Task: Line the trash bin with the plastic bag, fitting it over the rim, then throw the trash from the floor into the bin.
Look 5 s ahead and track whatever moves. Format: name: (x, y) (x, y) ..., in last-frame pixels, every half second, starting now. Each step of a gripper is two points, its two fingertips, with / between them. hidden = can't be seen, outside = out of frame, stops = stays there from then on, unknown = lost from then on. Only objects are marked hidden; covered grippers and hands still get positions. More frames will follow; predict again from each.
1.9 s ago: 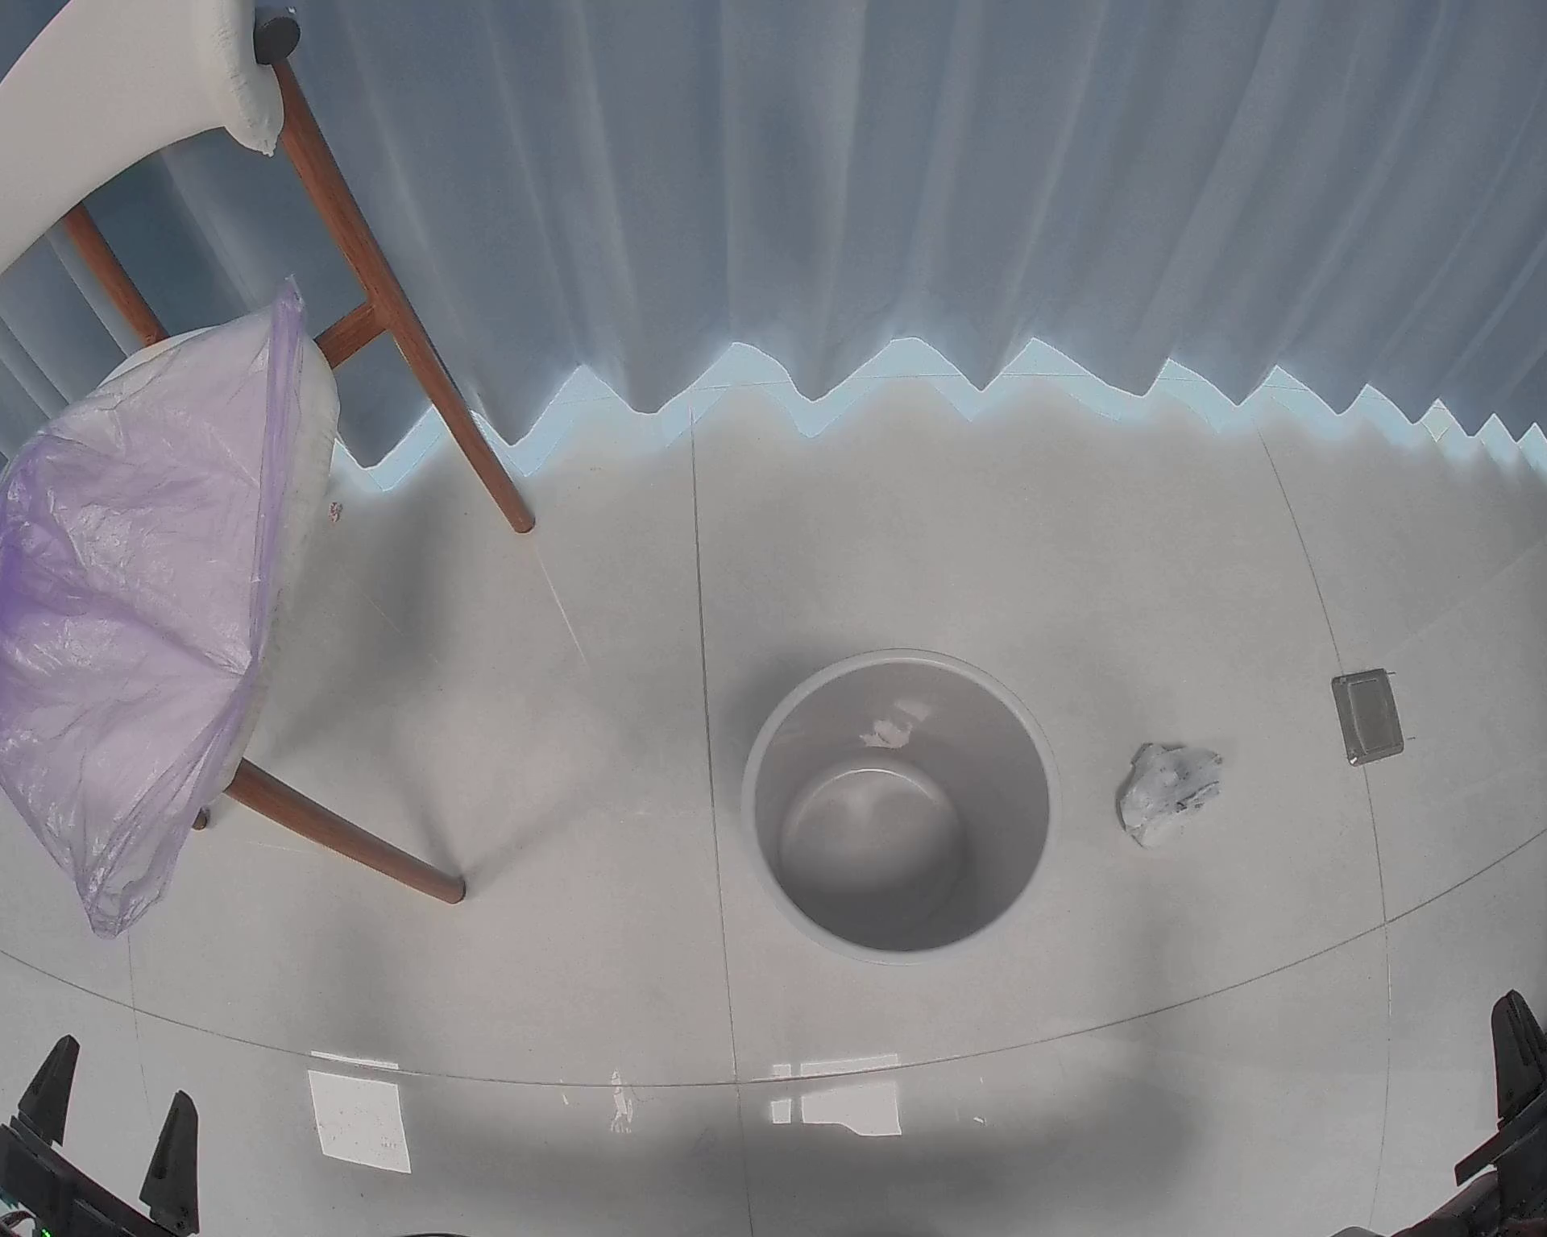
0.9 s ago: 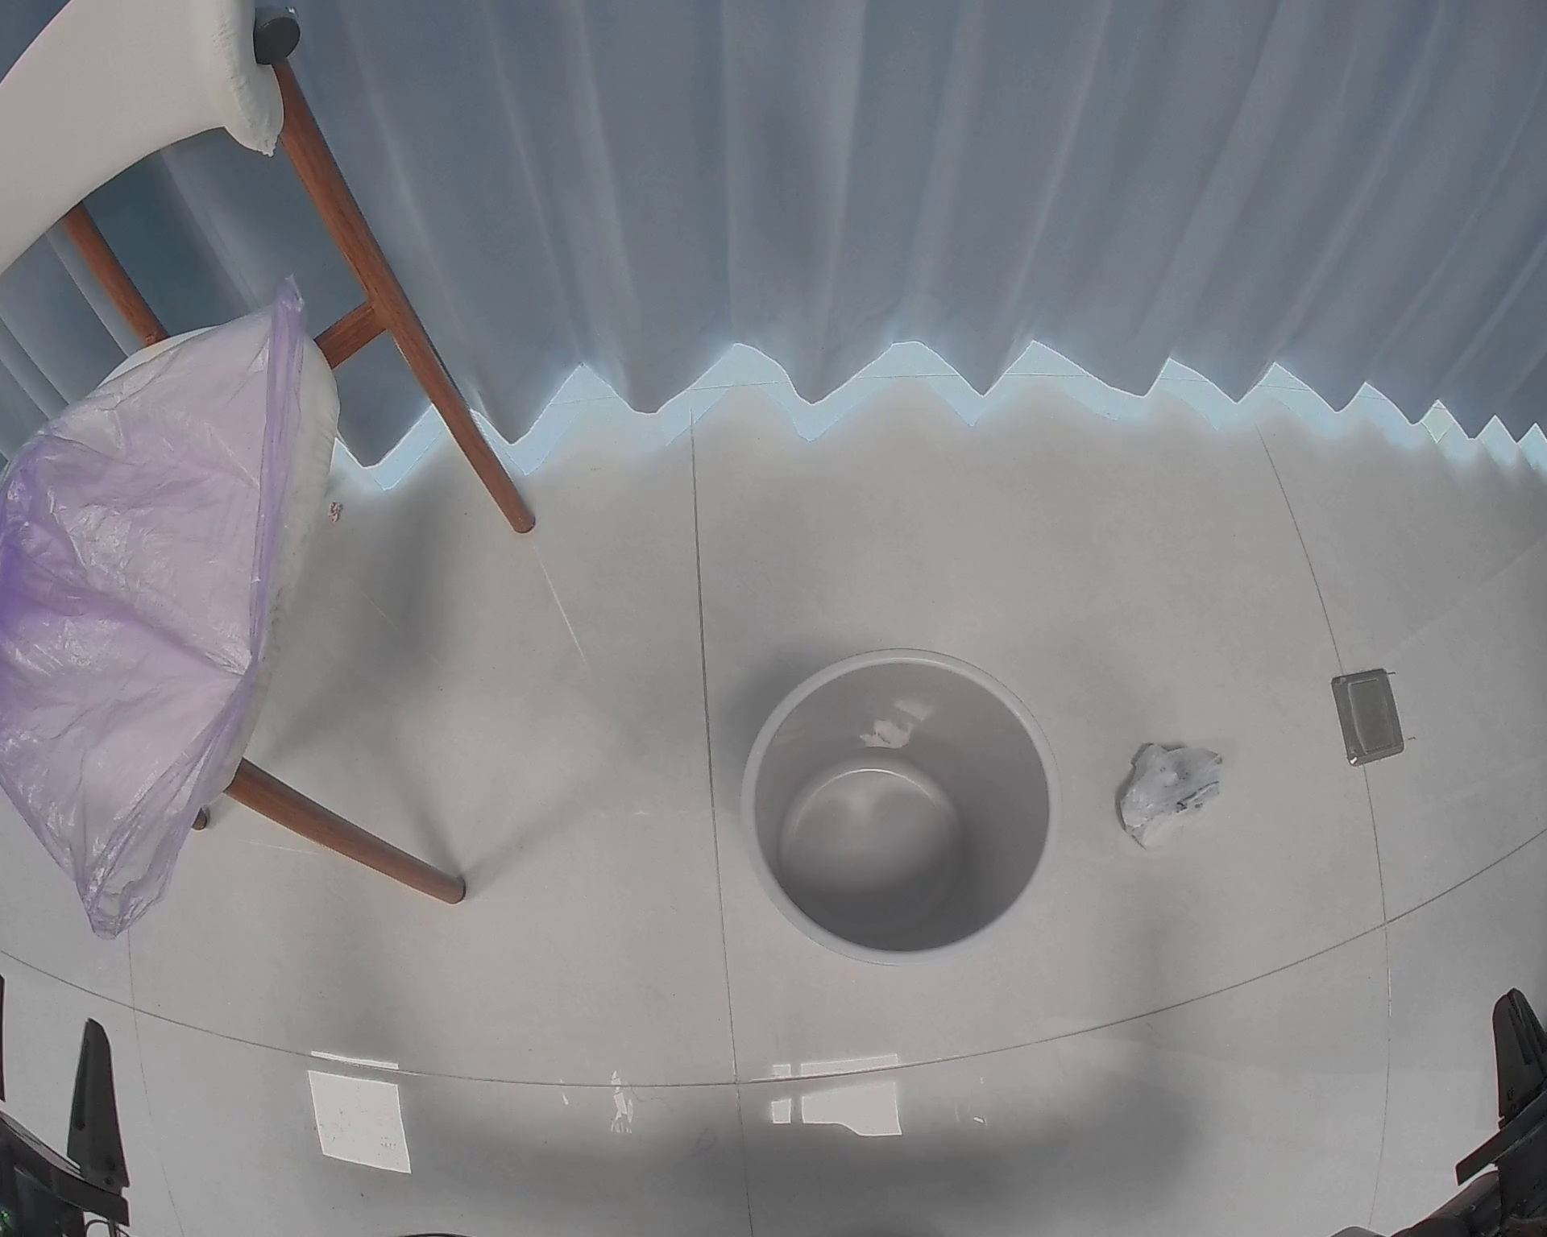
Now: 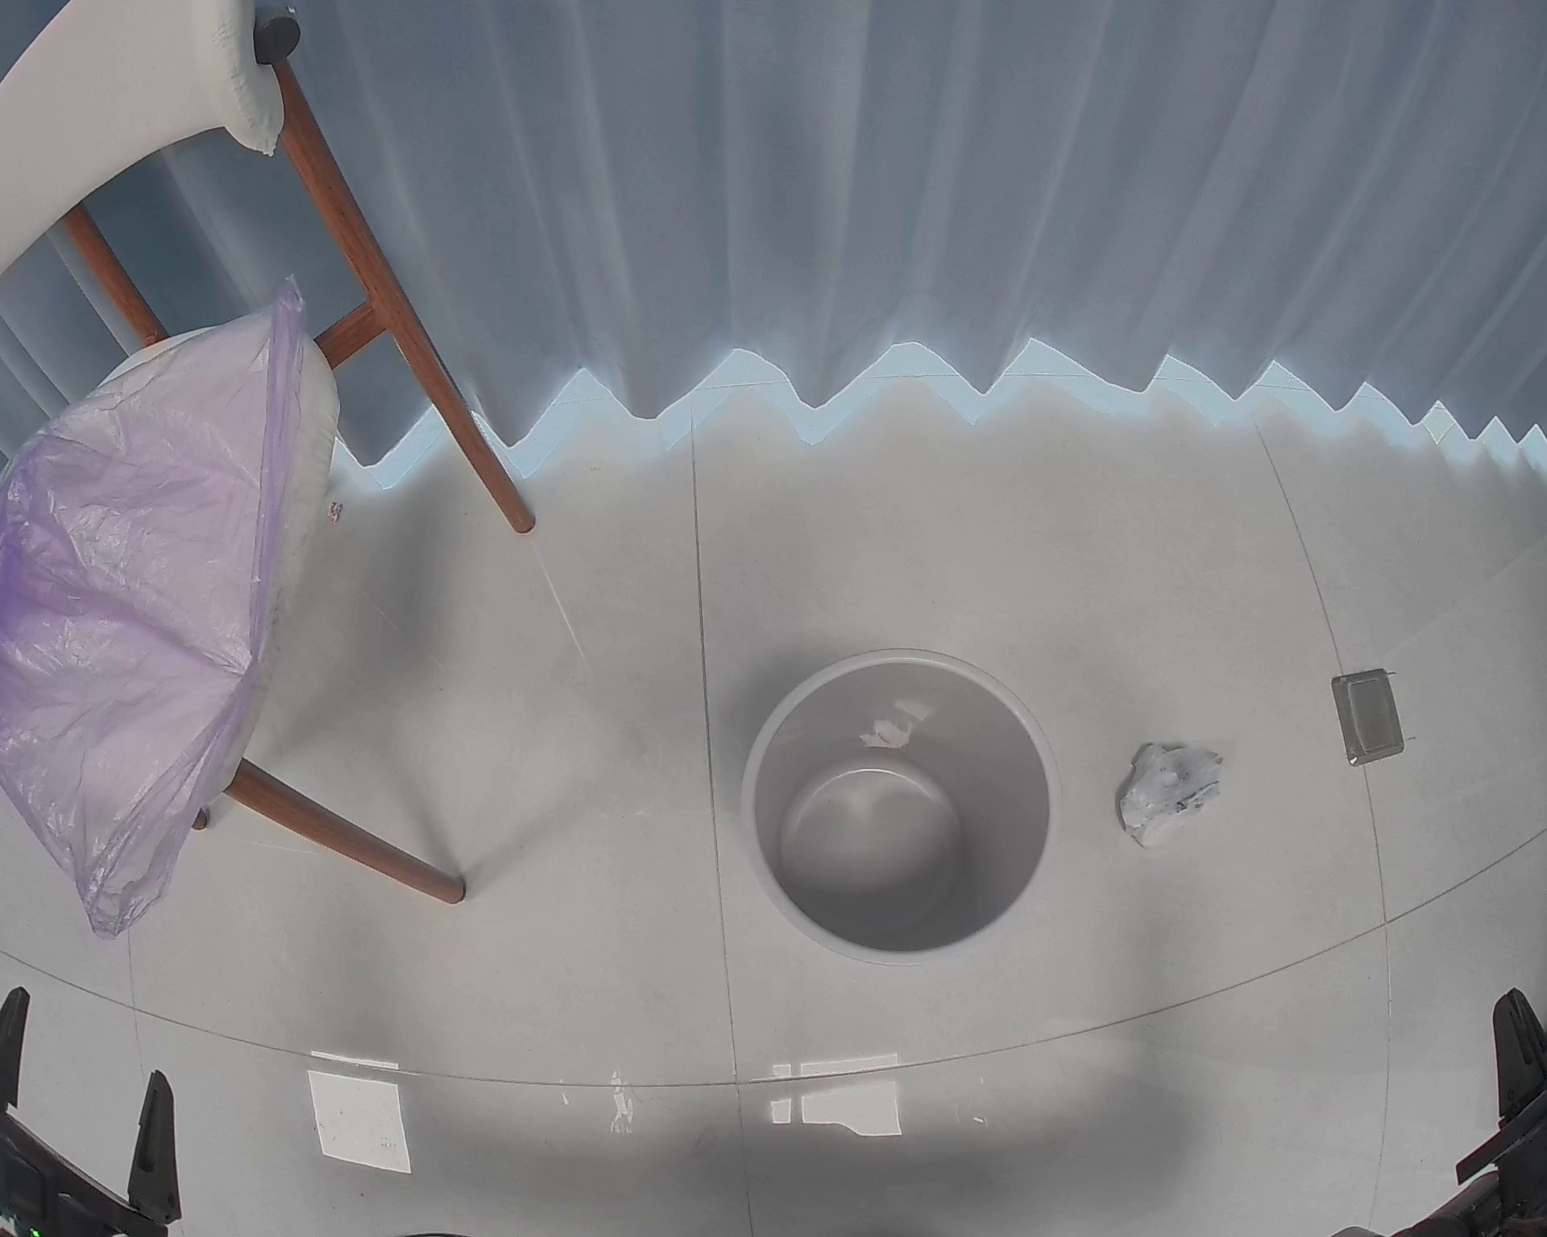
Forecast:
purple plastic bag: (140, 599) (140, 599) (140, 599) (140, 599) (140, 599) (140, 599) (140, 599) (140, 599) (149, 600) (157, 601) (186, 604)
robot's left gripper: (27, 994)/(159, 1077) outside/(127, 1056) outside/(65, 1019) outside/(74, 866) (15, 664)/(128, 766) (58, 560)/(174, 643) outside/(82, 686) outside/(80, 553) (79, 482)/(206, 581) (114, 521)/(245, 619) (136, 509)/(278, 608)

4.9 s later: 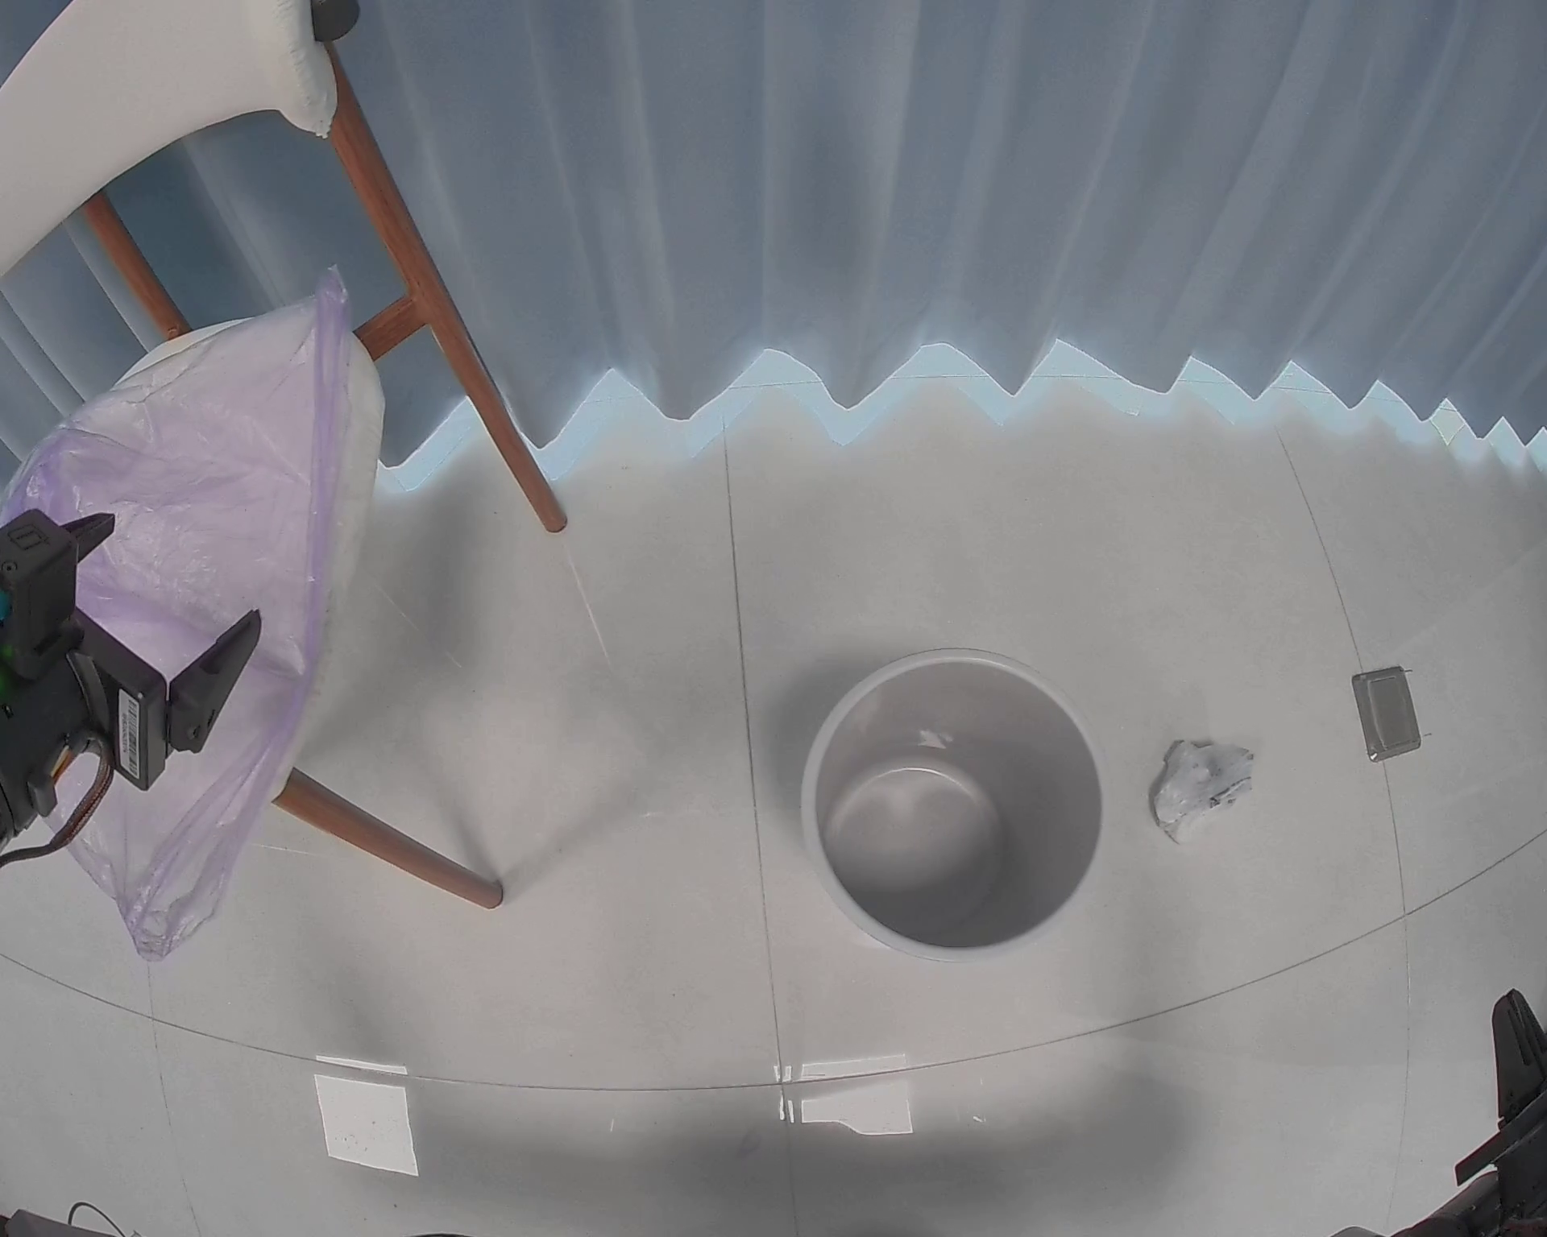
purple plastic bag: (177, 602) (225, 614) (225, 614) (225, 614) (225, 614) (225, 614) (219, 614) (213, 614) (216, 600) (234, 585) (271, 601)
robot's left gripper: (118, 525)/(255, 623) (267, 465)/(434, 562) (299, 494)/(468, 601) (310, 562)/(469, 669) (323, 572)/(477, 671) (341, 593)/(487, 692) (372, 621)/(446, 671) (386, 630)/(394, 635) (335, 512)/(345, 515) (369, 458)/(379, 461) (406, 503)/(415, 508)

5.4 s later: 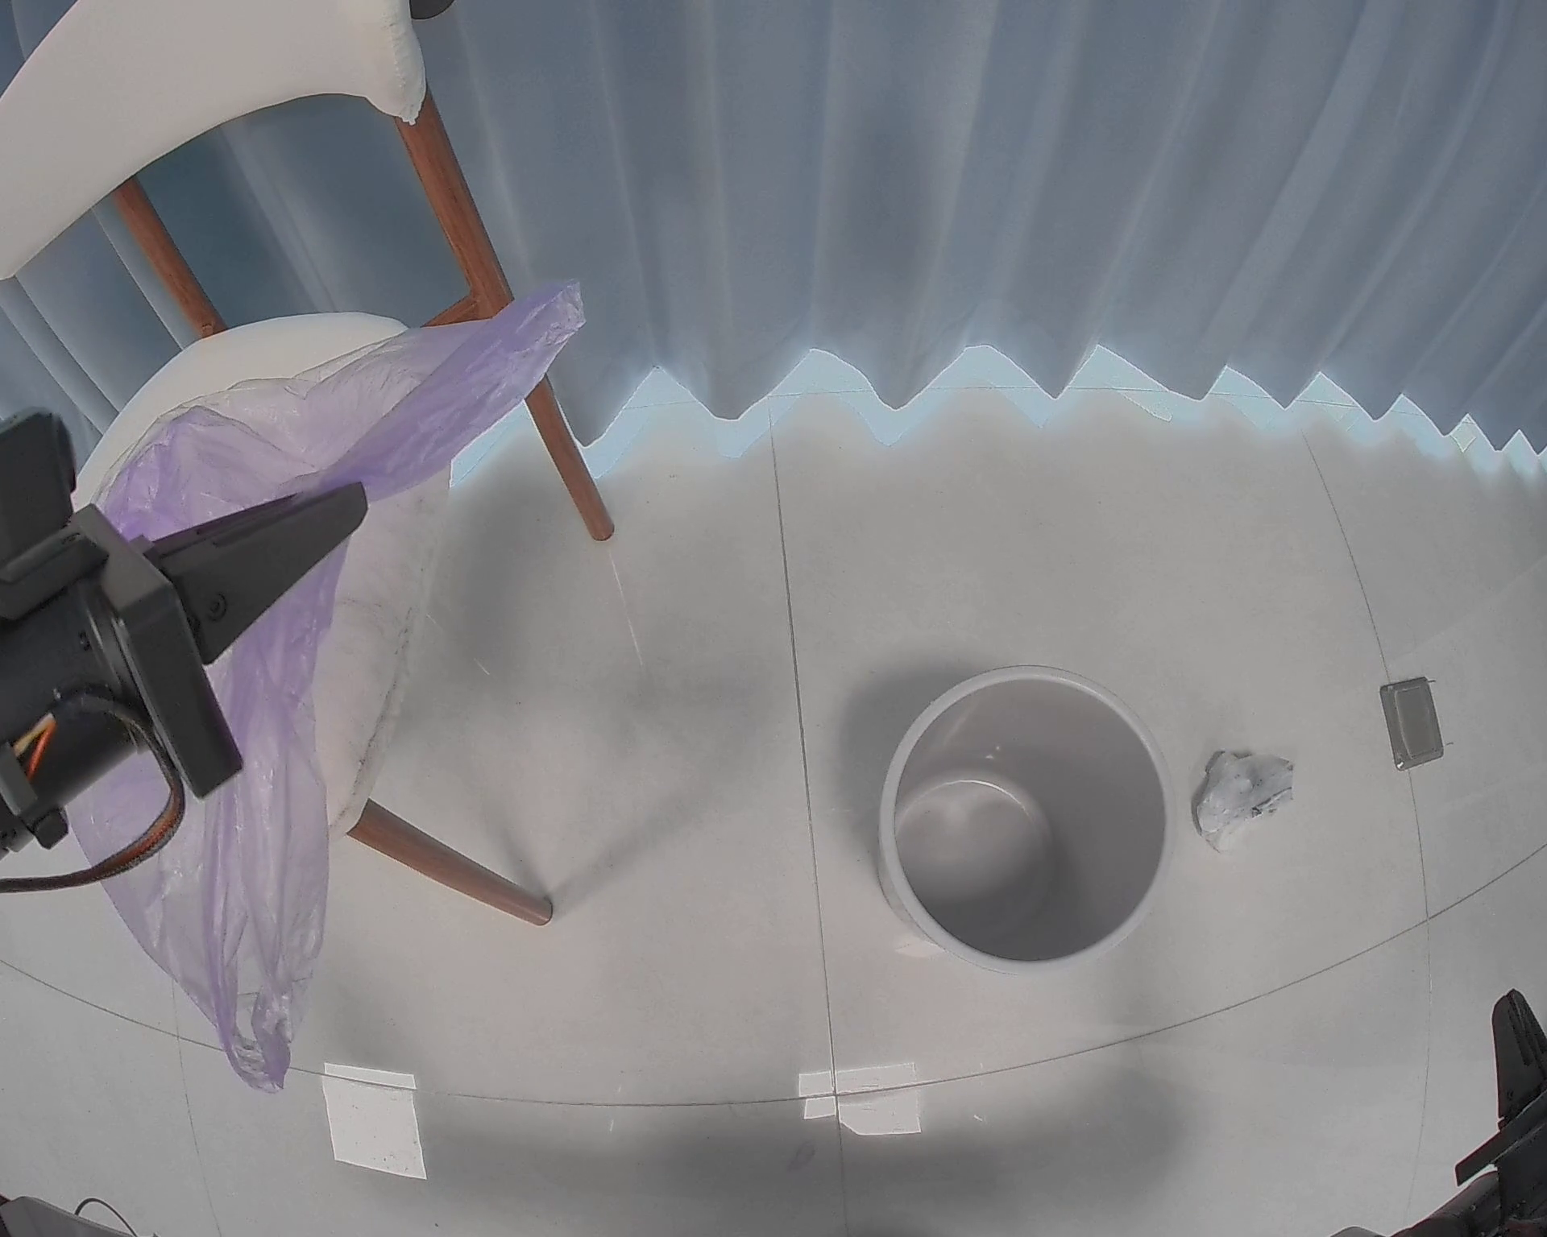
purple plastic bag: (271, 618) (275, 627) (274, 649) (276, 643) (279, 631) (283, 618) (276, 622) (270, 626) (294, 637) (364, 658) (433, 679)
robot's left gripper: (350, 500)/(357, 503) (312, 480)/(316, 480) (304, 628)/(308, 630) (292, 563)/(296, 563) (286, 486)/(290, 486) (319, 488)/(322, 488) (318, 473)/(321, 472) (323, 481)/(326, 480) (331, 495)/(334, 494) (339, 514)/(343, 514) (341, 522)/(345, 522)

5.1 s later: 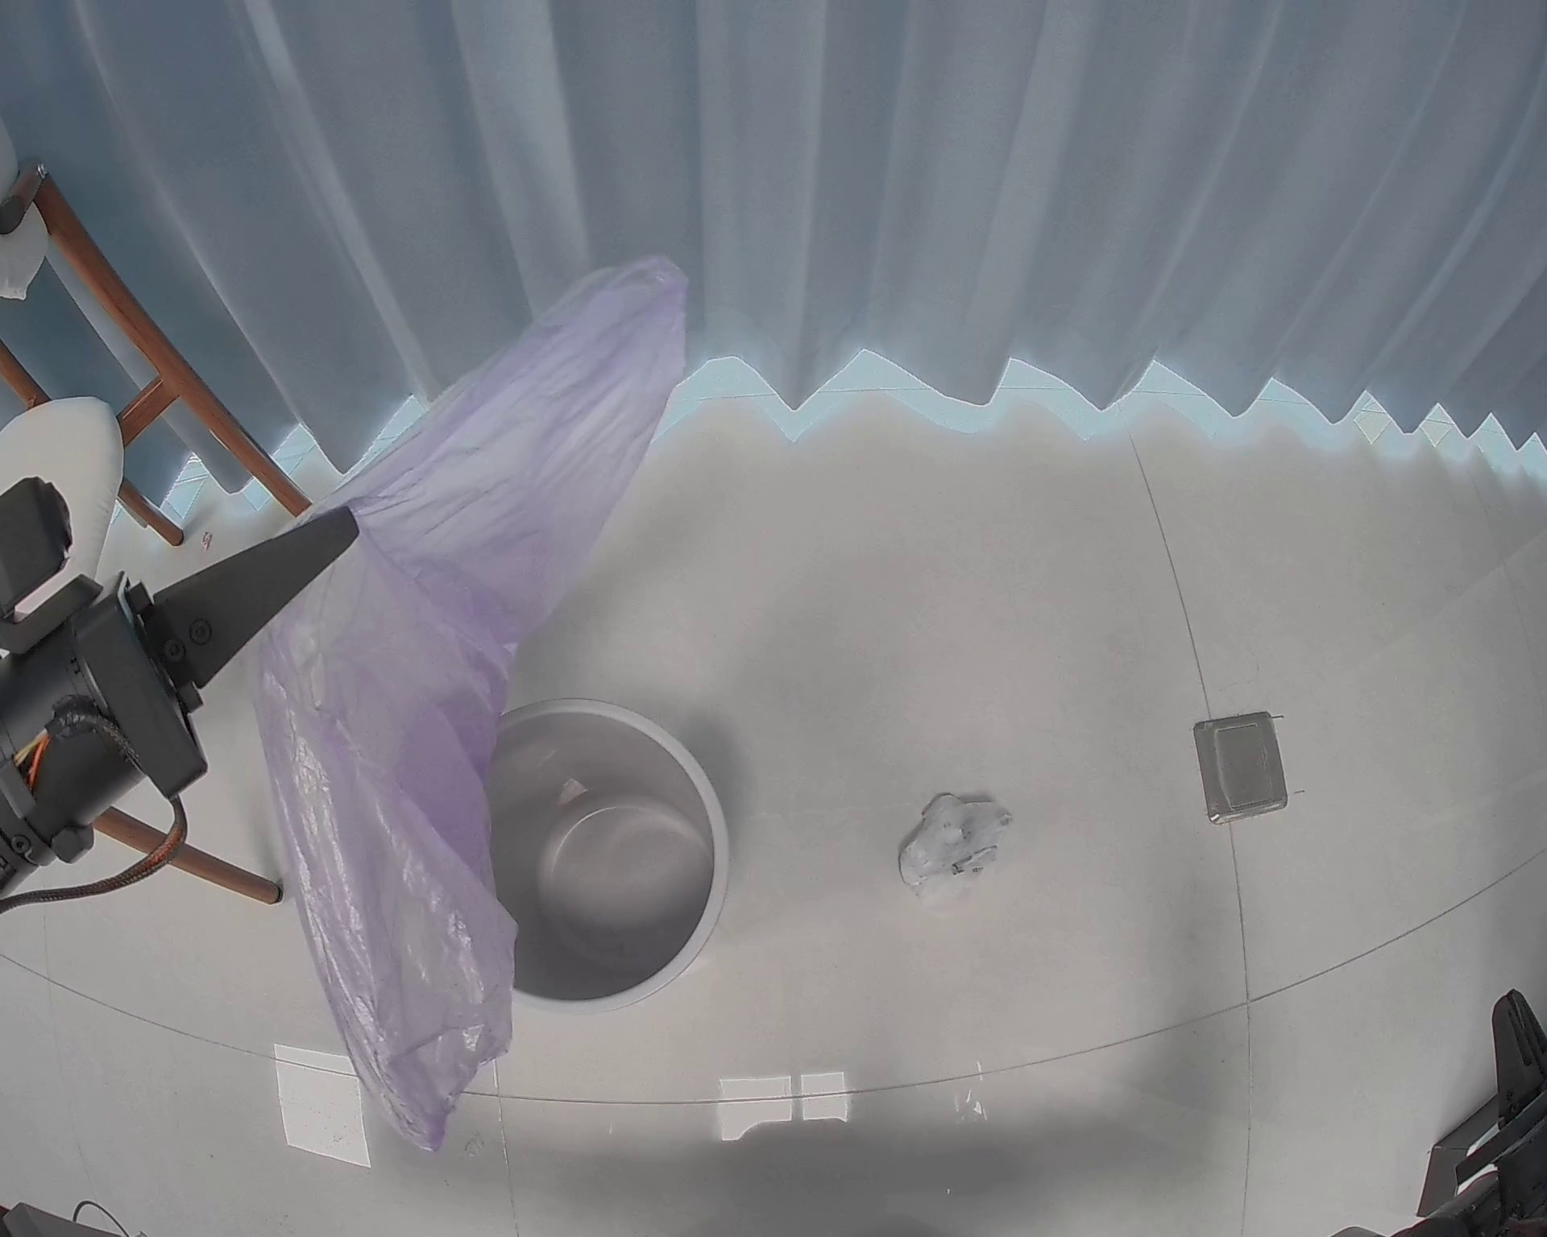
purple plastic bag: (447, 684) (430, 701) (459, 720) (520, 784) (501, 763) (466, 727) (438, 738) (435, 762) (457, 784) (500, 797) (520, 796)
robot's left gripper: (343, 526)/(346, 526) (386, 583)/(389, 585) (379, 681)/(380, 687) (356, 674)/(359, 678) (312, 626)/(316, 627) (256, 577)/(259, 577) (254, 670)/(257, 671) (293, 730)/(296, 731) (341, 719)/(345, 720) (409, 779)/(414, 780) (439, 771)/(444, 773)

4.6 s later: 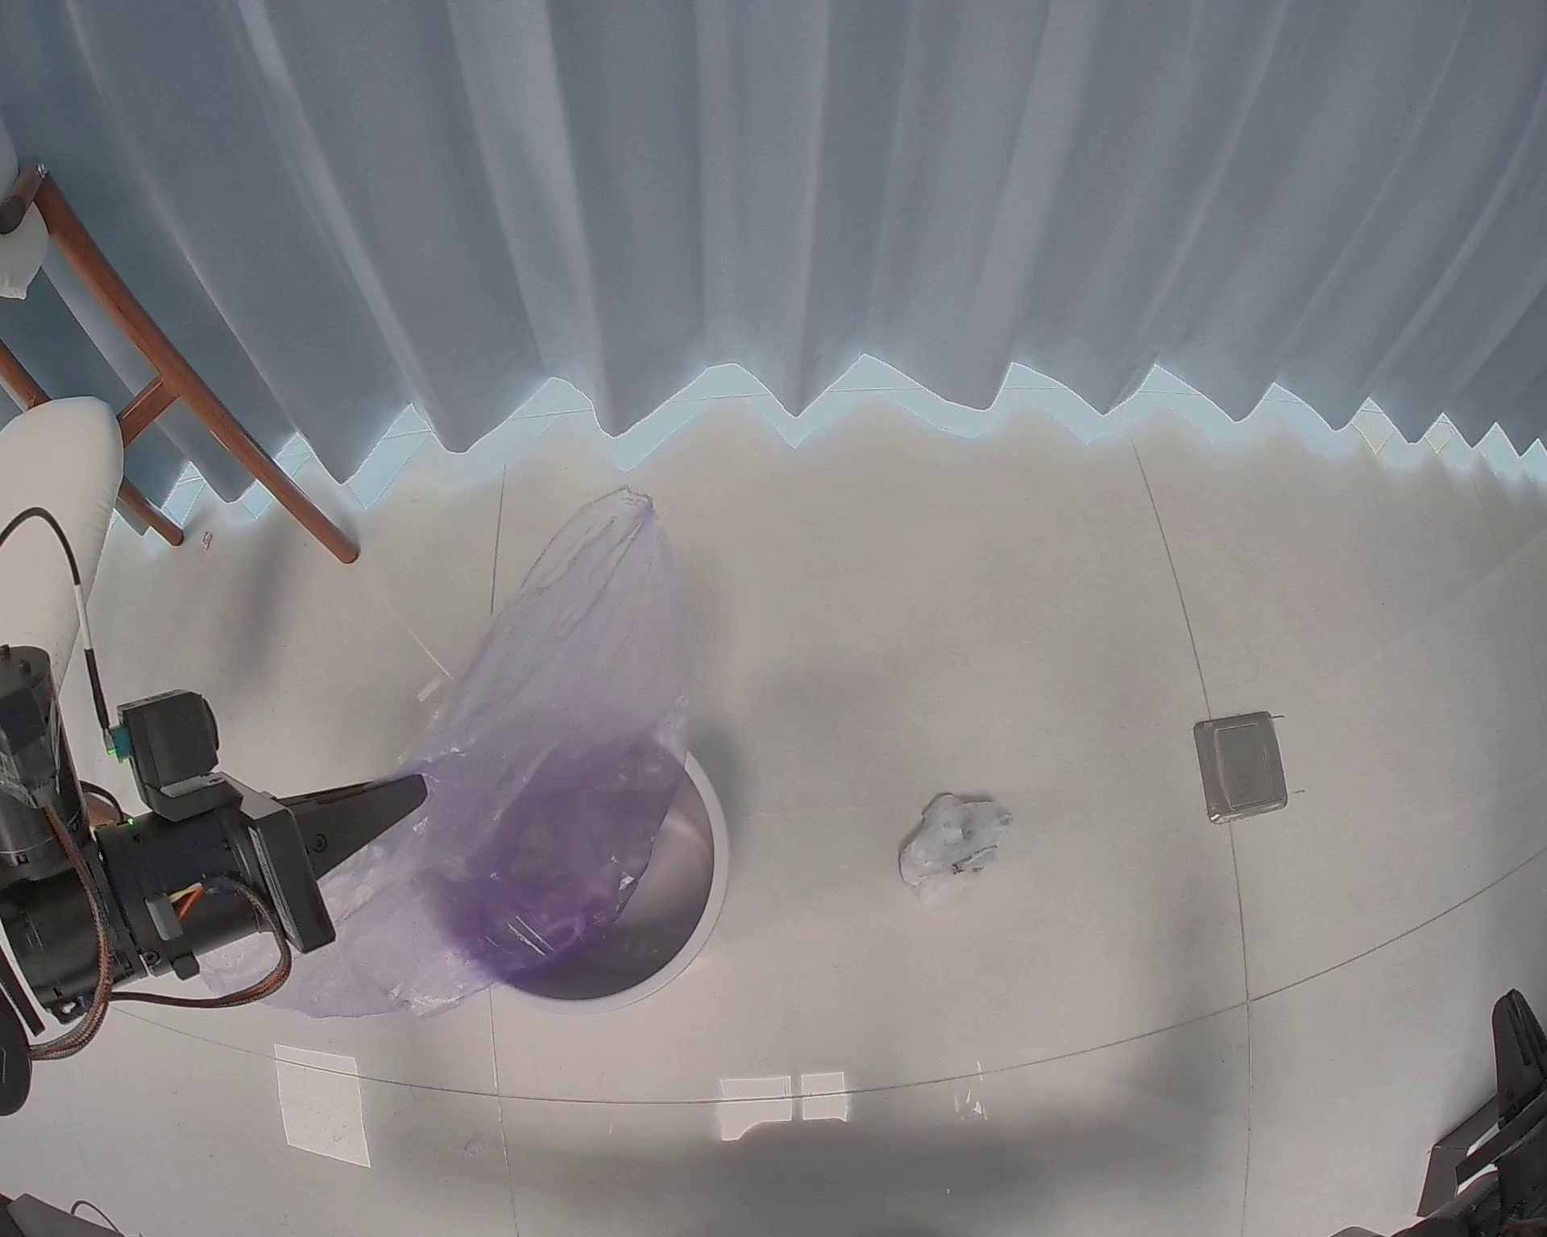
purple plastic bag: (510, 800) (522, 795) (528, 801) (533, 796) (534, 793) (537, 792) (537, 793) stops
robot's left gripper: (416, 787)/(421, 789) (449, 774)/(454, 775) (501, 830)/(506, 831) (515, 806)/(520, 808) (507, 783)/(512, 785) (513, 782)/(519, 784) (519, 781)/(525, 782) (522, 773)/(527, 776) (522, 773)/(527, 776) (528, 779)/(534, 781) (538, 783)/(544, 786)
robot's right gripper: (1502, 1006)/(1507, 1003) (1502, 1006)/(1507, 1003) (1502, 1006)/(1507, 1003) (1502, 1006)/(1507, 1004) (1502, 1007)/(1506, 1004) (1499, 1008)/(1503, 1005) outside outside (1492, 946)/(1497, 940) (1330, 1042)/(1391, 984) (1217, 1052)/(1283, 1008)

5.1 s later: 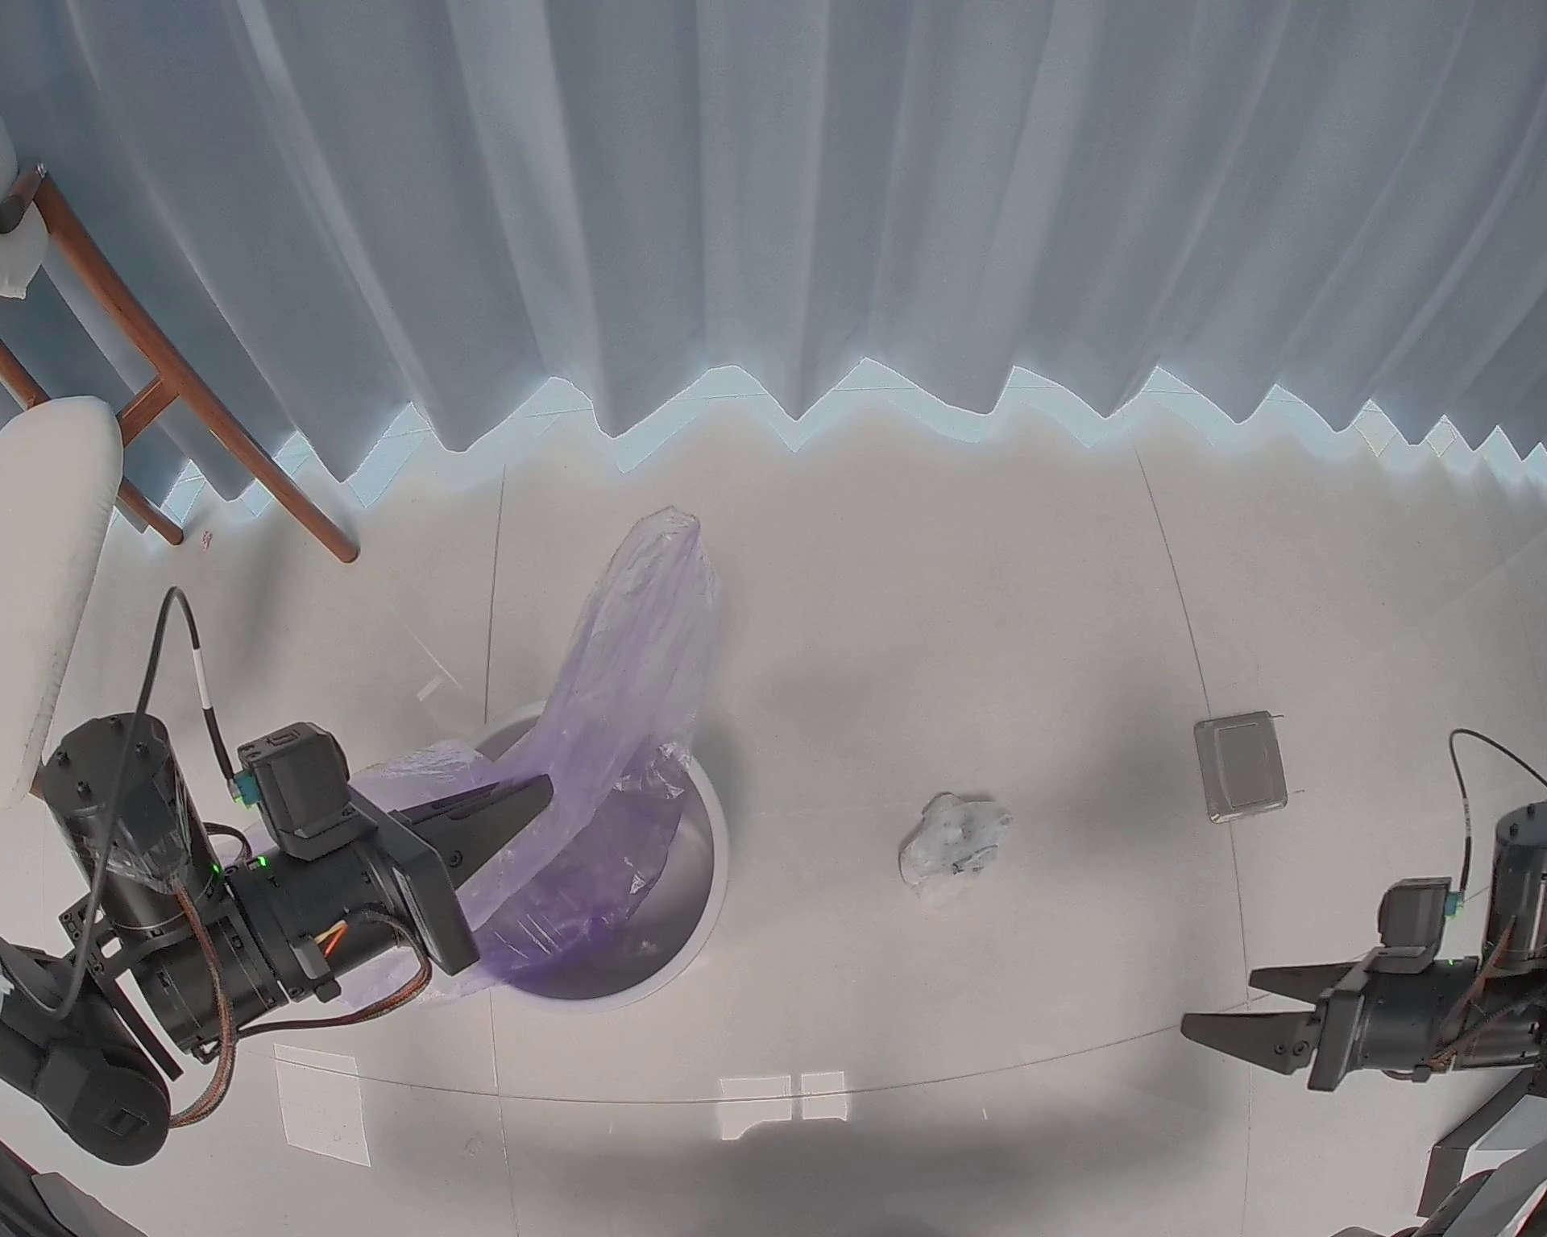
purple plastic bag: (546, 802) (551, 805) (556, 808) (563, 812) (573, 820) (554, 850) (553, 858) (573, 842) (578, 842) (572, 836) (549, 846)
robot's left gripper: (541, 787)/(546, 789) (550, 800)/(556, 803) (565, 810)/(571, 812) (575, 812)/(581, 816) (591, 826)/(597, 830) (588, 818)/(594, 822) (595, 818)/(601, 821) (582, 794)/(587, 797) (582, 791)/(588, 793) (618, 757)/(624, 759) (635, 921)/(641, 926)
robot's right gripper: (1193, 1028)/(1258, 987) (1086, 914)/(1159, 880) (962, 816)/(1058, 800) (862, 689)/(964, 691) (776, 636)/(880, 636) (594, 766)/(710, 738) (556, 819)/(673, 778) (780, 690)/(887, 679) (976, 624)/(1060, 657) (1153, 497)/(1206, 574) (1029, 628)/(1056, 747)

